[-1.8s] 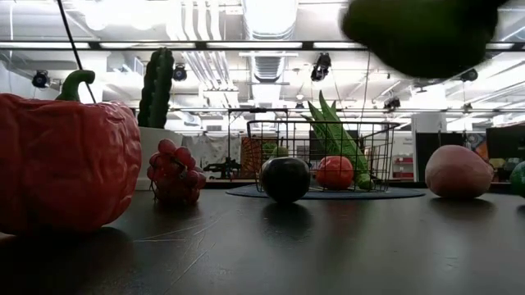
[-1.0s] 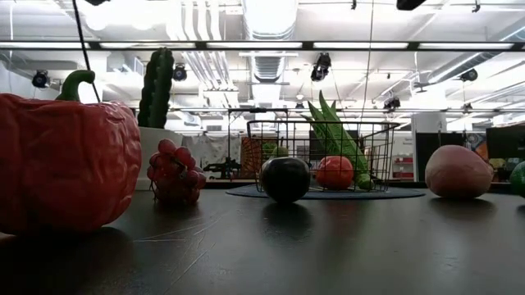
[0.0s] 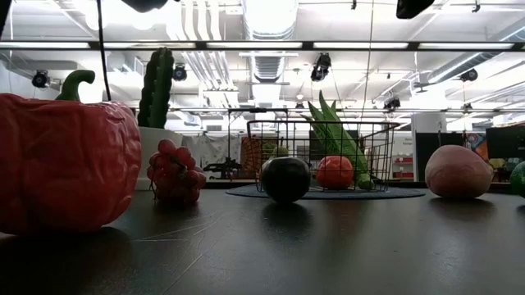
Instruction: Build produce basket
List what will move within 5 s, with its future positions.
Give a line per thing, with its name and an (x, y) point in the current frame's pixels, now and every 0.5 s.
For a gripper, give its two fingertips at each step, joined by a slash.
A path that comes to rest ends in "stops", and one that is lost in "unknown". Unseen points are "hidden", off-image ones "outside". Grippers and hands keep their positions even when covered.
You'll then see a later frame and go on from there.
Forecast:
green pear: hidden (329, 16) (290, 106) (283, 123) (280, 128) (281, 136) (294, 160) (302, 175) stops
left gripper: outside (338, 2)/(323, 0) (307, 87)/(289, 92) (303, 103)/(284, 108) (303, 108)/(283, 113) (304, 102)/(284, 107) (312, 60)/(294, 67) (317, 35)/(300, 43) outside outside outside
right gripper: outside outside outside (375, 1)/(394, 0) (374, 4)/(394, 0) (375, 7)/(394, 0) (379, 20)/(394, 0) (392, 52)/(395, 21) (418, 110)/(421, 85) (432, 147)/(460, 139) (432, 165)/(464, 153)

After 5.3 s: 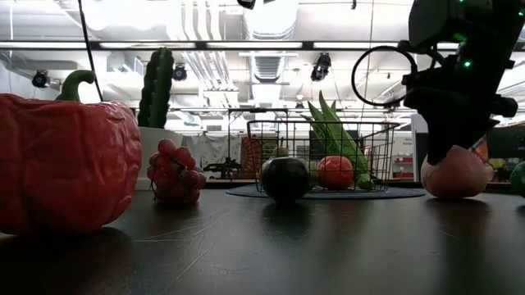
pink apple: (454, 172) (413, 128) (357, 45) (362, 25) (356, 1) (357, 1) (352, 6) (320, 30) (294, 63) (284, 96) (274, 129)
left gripper: outside outside outside outside outside (354, 0)/(338, 0) (352, 2)/(335, 7) (320, 26)/(307, 29) (293, 59)/(287, 58) (283, 91)/(281, 88) (274, 123)/(275, 118)
right gripper: (431, 165)/(461, 154) (396, 105)/(418, 111) (364, 14)/(376, 52) (369, 0)/(377, 39) (367, 0)/(371, 12) (367, 0)/(371, 12) (368, 0)/(369, 15) (375, 0)/(367, 16) (377, 6)/(367, 19) (374, 16)/(367, 25) (371, 27)/(367, 31)

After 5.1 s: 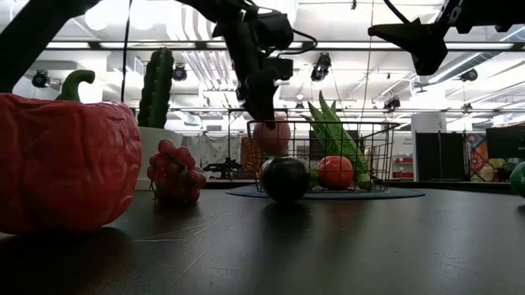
pink apple: (272, 135) (272, 135) (272, 135) (273, 147) (274, 156) stops
left gripper: (272, 129)/(274, 125) (273, 130)/(274, 125) (273, 130)/(274, 125) (268, 130)/(274, 127) (269, 105)/(278, 98) (303, 39)/(307, 12) outside outside outside outside outside
right gripper: (371, 29)/(367, 32) (371, 30)/(368, 33) (371, 31)/(368, 35) (371, 32)/(368, 35) (371, 33)/(368, 36) (372, 48)/(368, 52) (441, 105)/(444, 109) (510, 161)/(523, 156) (509, 170)/(523, 167) (514, 172)/(523, 171) (502, 157)/(505, 159)

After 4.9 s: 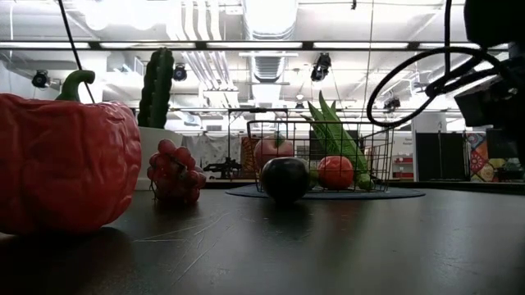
dark green lime: hidden (418, 110) (319, 54) (322, 115) (312, 152) (308, 167) (308, 169) hidden hidden hidden (308, 169)
dark purple plum: (285, 179) (285, 179) (285, 179) (285, 179) (285, 179) (285, 179) (285, 179) (285, 179) (285, 179) (284, 180) (300, 84)
left gripper: outside outside outside outside outside outside (270, 27)/(267, 0) (273, 33)/(271, 2) (276, 39)/(276, 5) (276, 34)/(277, 3) outside
right gripper: (523, 172)/(523, 172) (414, 97)/(427, 105) (312, 51)/(326, 57) (312, 114)/(332, 113) (309, 119)/(330, 119) (314, 63)/(322, 80) (339, 56)/(344, 63) (313, 110)/(322, 109) (272, 175)/(287, 170) (272, 177)/(285, 171) (292, 79)/(308, 83)

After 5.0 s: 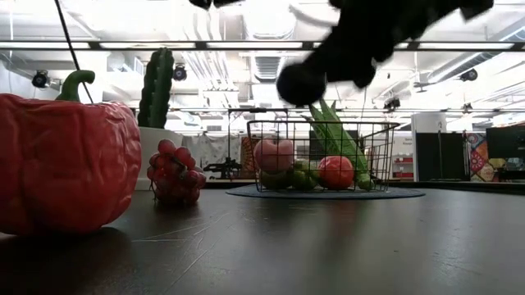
dark purple plum: (300, 84) (317, 99) (320, 139) (322, 161) stops
right gripper: (292, 79)/(308, 83) (309, 95)/(326, 98) (312, 115)/(332, 119) (339, 119)/(361, 123) (402, 104)/(429, 106) (453, 93)/(484, 93) outside outside outside outside (347, 19)/(355, 16)

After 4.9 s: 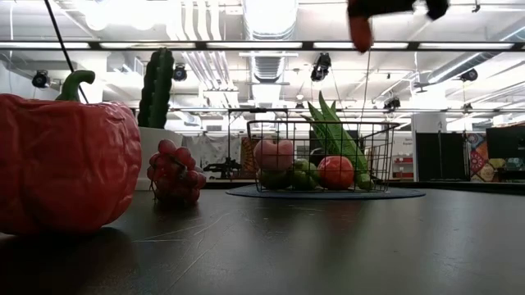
orange carrot: (358, 22) (358, 69) (357, 117) (358, 155) (361, 169) stops
left gripper: outside outside outside outside outside (244, 42)/(256, 6) (153, 83)/(183, 65) (64, 135)/(113, 128) (37, 165)/(88, 156) (45, 157)/(87, 149) (76, 94)/(112, 95)
right gripper: (349, 11)/(356, 7) (341, 52)/(352, 53) (334, 92)/(348, 99) (334, 113)/(350, 119) (342, 89)/(355, 91) (358, 56)/(364, 60) (369, 40)/(373, 43) (370, 36)/(374, 41) (370, 39)/(374, 44) (374, 44)/(378, 48) (386, 54)/(390, 60)

